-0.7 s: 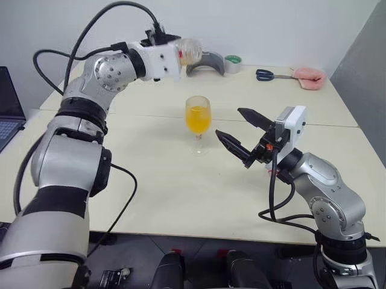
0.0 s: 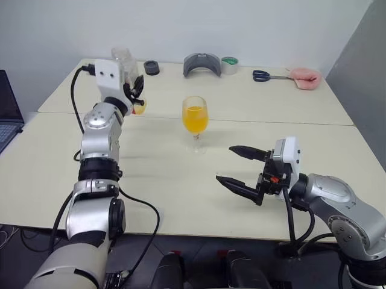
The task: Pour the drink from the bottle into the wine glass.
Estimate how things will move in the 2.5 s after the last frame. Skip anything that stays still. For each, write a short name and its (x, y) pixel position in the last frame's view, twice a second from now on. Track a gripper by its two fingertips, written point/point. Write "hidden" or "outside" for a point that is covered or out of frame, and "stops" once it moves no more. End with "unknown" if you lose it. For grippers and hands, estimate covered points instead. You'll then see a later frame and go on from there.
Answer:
clear bottle with red stripe: (129, 81) (136, 117) (137, 118) (138, 123) (141, 127) (141, 128)
left gripper: (116, 78)/(142, 75) (123, 113)/(148, 110) (124, 114)/(149, 111) (121, 118)/(150, 116) (119, 131)/(154, 130) (114, 152)/(150, 152)
right gripper: (216, 176)/(229, 148) (216, 177)/(229, 148) (215, 177)/(228, 148) (213, 174)/(227, 146) (218, 180)/(232, 155) (229, 182)/(248, 164)

